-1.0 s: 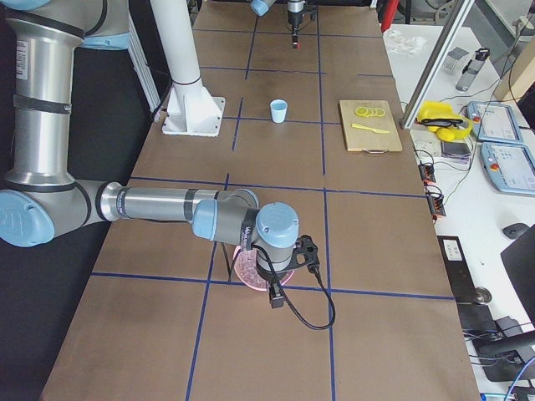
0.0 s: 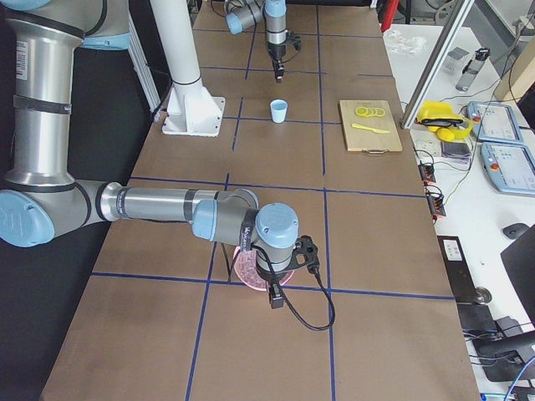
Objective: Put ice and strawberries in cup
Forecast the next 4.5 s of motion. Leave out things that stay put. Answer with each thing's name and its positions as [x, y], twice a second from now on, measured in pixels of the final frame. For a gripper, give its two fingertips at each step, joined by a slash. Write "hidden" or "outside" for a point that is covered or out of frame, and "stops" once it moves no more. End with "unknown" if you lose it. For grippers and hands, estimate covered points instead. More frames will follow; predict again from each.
red strawberry: [278, 80] [278, 88] [278, 96] [278, 102] hidden hidden hidden hidden hidden hidden
left gripper: [277, 306]/[276, 297] [277, 306]/[276, 297] [277, 306]/[276, 297] [277, 306]/[276, 297] [277, 305]/[276, 297] [279, 305]/[278, 296] [289, 304]/[287, 295] [294, 304]/[292, 295] stops
right gripper: [278, 82]/[278, 79] [278, 89]/[278, 86] [278, 97]/[278, 94] [281, 96]/[281, 92] [290, 67]/[290, 63] [296, 47]/[296, 43] outside outside outside outside

